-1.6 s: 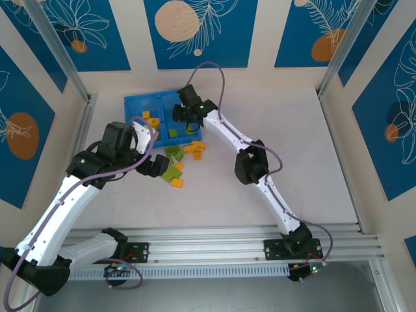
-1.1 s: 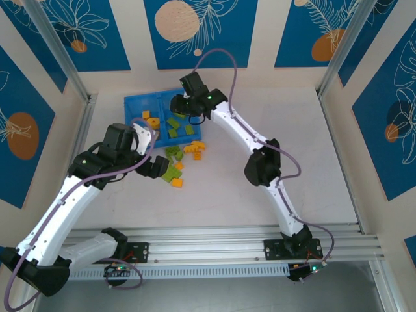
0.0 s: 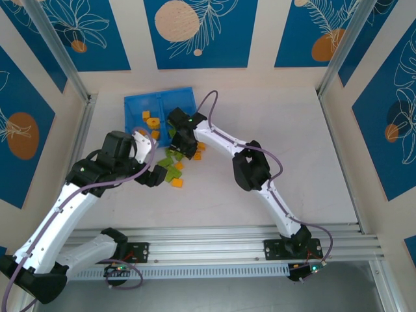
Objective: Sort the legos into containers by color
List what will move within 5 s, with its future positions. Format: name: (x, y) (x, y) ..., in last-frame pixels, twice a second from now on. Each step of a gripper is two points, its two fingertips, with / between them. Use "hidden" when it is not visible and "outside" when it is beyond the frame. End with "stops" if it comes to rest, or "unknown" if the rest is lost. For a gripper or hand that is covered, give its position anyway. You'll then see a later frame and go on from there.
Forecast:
small green lego brick: (179, 156) hidden hidden hidden hidden (170, 123) stops
robot's left gripper: (141, 158)/(163, 171) (141, 159)/(163, 172) (141, 159)/(163, 172) (140, 159)/(162, 171) (146, 159)/(167, 168) (166, 178)/(183, 180) (170, 187)/(185, 189) (171, 185)/(184, 188) (174, 185)/(184, 187) (177, 172)/(185, 174) (145, 129)/(154, 127)
robot's right gripper: (175, 152)/(185, 156) (178, 156)/(181, 158) (170, 124)/(174, 125) (175, 115)/(180, 116) (174, 109)/(182, 111) (220, 109)/(235, 117) (226, 111)/(242, 120) (227, 113)/(243, 122) (225, 113)/(241, 122) (215, 126)/(231, 133) (212, 127)/(228, 135)

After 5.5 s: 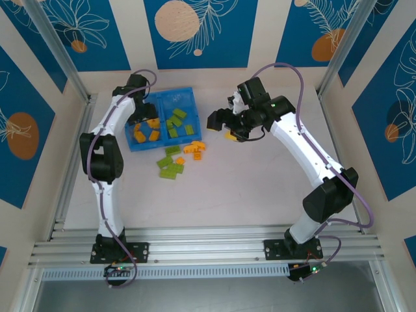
green lego brick: (168, 174) (168, 174) (168, 174) (167, 180) (166, 190) (167, 185) (168, 164) (174, 124) (183, 130) (187, 131) hidden
robot's left gripper: (138, 122)/(152, 118) (125, 113)/(143, 111) (116, 148)/(141, 153) (116, 154)/(141, 159) (117, 160)/(143, 166) (118, 162)/(143, 167) (129, 165)/(151, 174) (131, 164)/(152, 174) (135, 164)/(155, 171) (173, 159)/(192, 162) (186, 156)/(205, 158)
robot's right gripper: (208, 129)/(225, 136) (183, 156)/(200, 156) (152, 179)/(167, 171) (154, 180)/(169, 172) (157, 193)/(173, 182) (166, 192)/(172, 187) (164, 161)/(170, 159) (173, 121)/(179, 120) (169, 114)/(181, 113) (219, 103)/(241, 111) (224, 126)/(247, 135)

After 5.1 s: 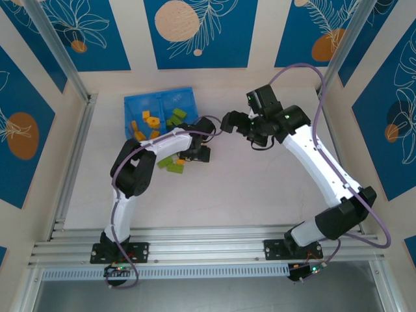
small orange lego brick: (197, 155) (197, 155) hidden hidden hidden (143, 123) stops
green lego brick: (175, 168) (175, 168) (175, 168) (175, 168) (175, 168) (175, 168) (175, 168) (175, 169) (175, 170) (176, 161) (177, 120)
robot's left gripper: (188, 157)/(203, 159) (196, 156)/(202, 157) (161, 120)/(168, 119) (141, 126)/(150, 122) (132, 115)/(143, 109) (116, 149)/(129, 148) (117, 162)/(137, 162) (119, 167)/(141, 167) stops
robot's right gripper: (226, 127)/(249, 136) (226, 139)/(249, 148) (220, 140)/(242, 150) (217, 139)/(239, 150) (199, 145)/(223, 150) (166, 173)/(183, 165) (169, 175)/(186, 166) (166, 173)/(180, 167) (172, 179)/(180, 174) (170, 162)/(176, 160) (176, 116)/(181, 117)

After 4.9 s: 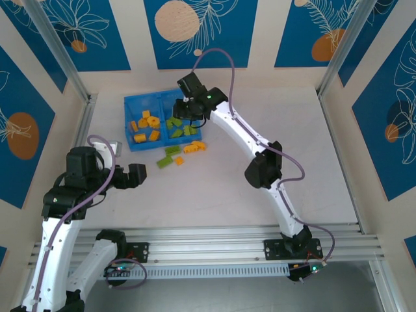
green lego brick: (179, 117) (172, 131) (172, 131) (172, 131) hidden hidden hidden hidden (172, 131) (172, 131) hidden
small orange lego brick: (179, 161) (179, 161) hidden hidden hidden hidden (175, 158) (163, 146) (151, 135) stops
green lego brick: (165, 162) (165, 162) hidden hidden hidden hidden (146, 157) stops
robot's left gripper: (121, 167)/(144, 168) (121, 168)/(144, 168) (136, 167)/(156, 165) (166, 169)/(186, 169) (172, 162)/(188, 156) (175, 163)/(184, 160) (175, 164)/(181, 162) (150, 118)/(156, 115) (138, 128)/(149, 123) (121, 108)/(136, 101) (102, 150)/(122, 147)
robot's right gripper: (177, 114)/(183, 115) (169, 121)/(180, 123) (175, 102)/(195, 106) (203, 125)/(225, 131) (206, 125)/(228, 131) (208, 123)/(231, 130) (197, 134)/(219, 139) (194, 136)/(216, 140) (194, 137)/(217, 141) (171, 146)/(194, 152) (140, 161)/(162, 164)

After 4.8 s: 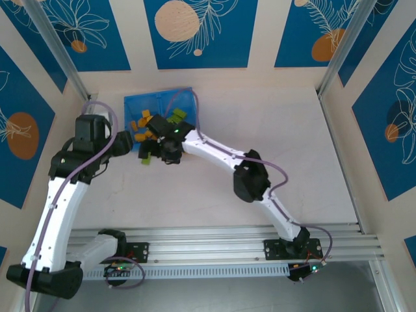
green lego brick: (146, 157) hidden hidden hidden (179, 172) (179, 171) (180, 166) hidden (184, 120) (185, 121) (185, 123)
robot's left gripper: (108, 141)/(126, 138) (99, 159)/(120, 156) (104, 161)/(125, 159) (117, 167)/(139, 168) (131, 167)/(151, 173) (131, 167)/(151, 173) (131, 168)/(152, 174) (135, 164)/(154, 171) (132, 164)/(152, 169) stops
robot's right gripper: (145, 157)/(167, 160) (141, 161)/(158, 161) (143, 158)/(153, 158) (172, 170)/(178, 169) (177, 143)/(188, 144) (168, 170)/(185, 167) (180, 173)/(186, 171) (174, 116)/(180, 116) (167, 106)/(177, 106) (176, 96)/(194, 97) (203, 143)/(220, 141)

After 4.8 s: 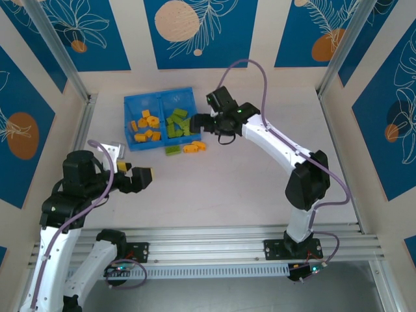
curved orange lego brick: (199, 145) hidden hidden hidden hidden hidden hidden (141, 114) hidden (152, 132) hidden
orange lego brick: (190, 149) (190, 149) (190, 149) (189, 149) (188, 152) (187, 156) stops
robot's left gripper: (131, 165)/(152, 169) (132, 164)/(153, 168) (132, 166)/(152, 169) (133, 166)/(153, 169) (133, 167)/(153, 170) (133, 167)/(153, 170) (133, 168)/(153, 171) (109, 160)/(134, 157) (106, 165)/(131, 158) (113, 168)/(136, 161) (142, 164)/(163, 158)
robot's right gripper: (195, 127)/(218, 128) (202, 144)/(214, 138) (200, 147)/(208, 141) (197, 148)/(204, 144) (197, 159)/(204, 155) (195, 147)/(205, 142) (195, 150)/(199, 149) (163, 134)/(167, 133) (144, 134)/(148, 133) (135, 128)/(149, 125) (200, 100)/(220, 107)

